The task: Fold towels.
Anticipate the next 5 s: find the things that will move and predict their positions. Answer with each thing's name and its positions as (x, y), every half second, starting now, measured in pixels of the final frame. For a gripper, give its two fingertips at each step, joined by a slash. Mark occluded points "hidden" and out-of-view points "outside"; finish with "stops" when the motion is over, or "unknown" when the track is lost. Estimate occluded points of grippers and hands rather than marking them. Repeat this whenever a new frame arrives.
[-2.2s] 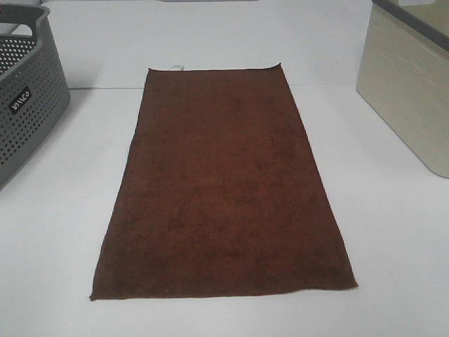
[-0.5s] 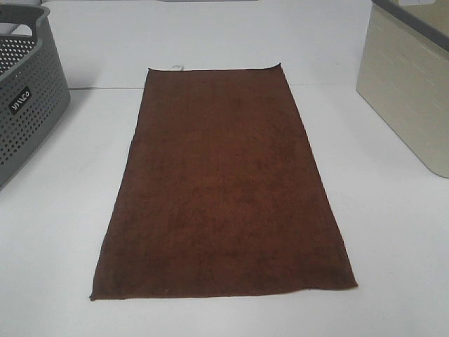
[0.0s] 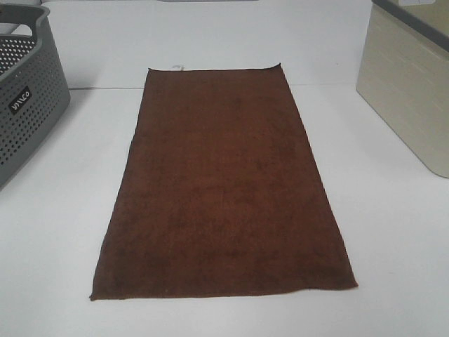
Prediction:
left gripper: outside outside outside outside outside (71, 237)/(35, 256) (86, 246)/(48, 266) (105, 255)/(72, 274) (115, 256)/(94, 269) (125, 257)/(116, 263) (119, 257)/(115, 262)
right gripper: outside outside outside outside outside (381, 220)/(438, 238) (363, 223)/(417, 242) (341, 231)/(383, 248) (332, 241)/(358, 252) (322, 251)/(333, 257) (322, 256)/(327, 260)

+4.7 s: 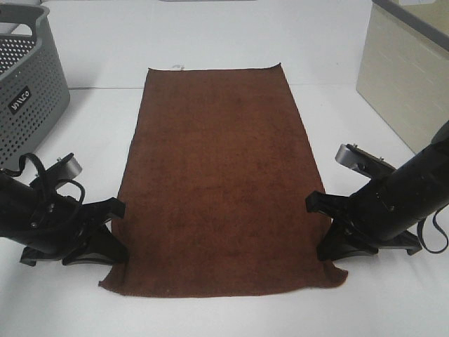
brown towel: (221, 185) (220, 189) (219, 203) (217, 214) (216, 177) (216, 152) (217, 133) (218, 127) stops
left gripper: (128, 257)/(123, 261) (115, 257)/(111, 262) (98, 278)/(93, 286) (85, 296)/(80, 305) (104, 208)/(101, 213) (123, 136)/(120, 140) (140, 94)/(137, 97) (147, 79)/(138, 84) (148, 76)/(130, 83) (149, 73)/(122, 82) (148, 79)/(112, 88)
right gripper: (319, 254)/(324, 258) (323, 256)/(328, 261) (330, 276)/(336, 282) (335, 288)/(341, 294) (315, 188)/(319, 192) (294, 117)/(299, 120) (286, 81)/(290, 84) (282, 70)/(290, 74) (278, 68)/(292, 75) (273, 67)/(294, 76) (273, 70)/(302, 80)

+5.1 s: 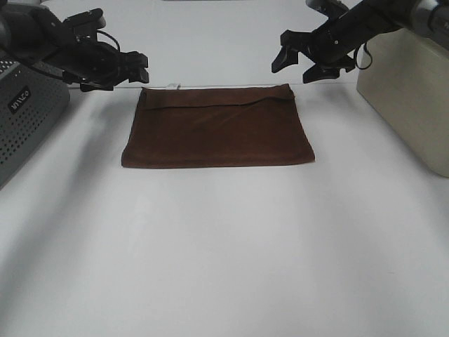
brown towel: (217, 128) (217, 128) (217, 128) (217, 128) (216, 128) (213, 149) (210, 170) (208, 179) (210, 159) (211, 152) (212, 153)
left gripper: (147, 80)/(111, 88) (153, 121)/(117, 137) (149, 138)/(112, 153) (158, 142)/(123, 155) (145, 151)/(133, 152) (125, 176)/(115, 177) (105, 201)/(98, 203) (95, 205)/(89, 208) (108, 165)/(103, 168) (119, 147)/(114, 150) (132, 142)/(105, 150)
right gripper: (273, 70)/(304, 81) (284, 90)/(317, 105) (290, 129)/(321, 144) (289, 137)/(320, 151) (279, 143)/(295, 143) (291, 168)/(303, 168) (303, 193)/(311, 194) (309, 199)/(315, 200) (301, 151)/(307, 152) (295, 132)/(300, 134) (286, 134)/(308, 141)

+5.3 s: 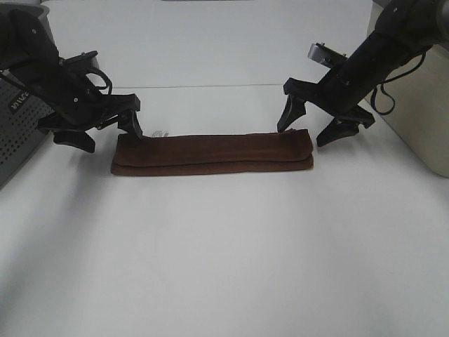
brown towel: (212, 153) (212, 153) (211, 153) (210, 151) (207, 146) (207, 143) (216, 145) (220, 147) stops
left gripper: (141, 137)/(93, 150) (144, 143)/(106, 159) (138, 148)/(120, 156) (142, 143)/(137, 145) (168, 117)/(163, 120) (199, 96)/(191, 101) (248, 97)/(227, 110) (240, 61)/(212, 78) (196, 14)/(166, 29) (184, 6)/(154, 21) (179, 13)/(147, 26)
right gripper: (279, 130)/(319, 144) (280, 126)/(320, 139) (280, 125)/(320, 138) (280, 125)/(320, 139) (280, 128)/(320, 142) (280, 130)/(320, 144) (280, 129)/(320, 144) (262, 100)/(298, 123) (209, 85)/(239, 117) (190, 104)/(218, 136) (224, 109)/(251, 139)

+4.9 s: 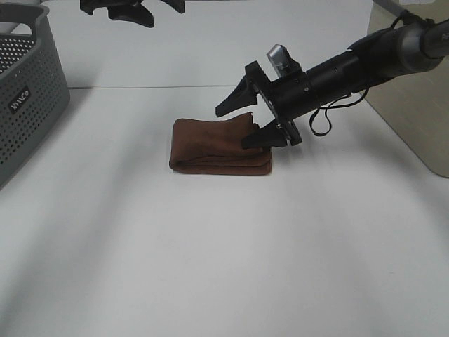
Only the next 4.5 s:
left gripper: (183, 11)/(152, 26) (167, 18)/(132, 26) outside outside outside outside outside outside outside outside
right gripper: (217, 113)/(243, 145) (242, 97)/(272, 124) (307, 54)/(354, 69) (395, 66)/(425, 75) outside outside outside outside outside outside

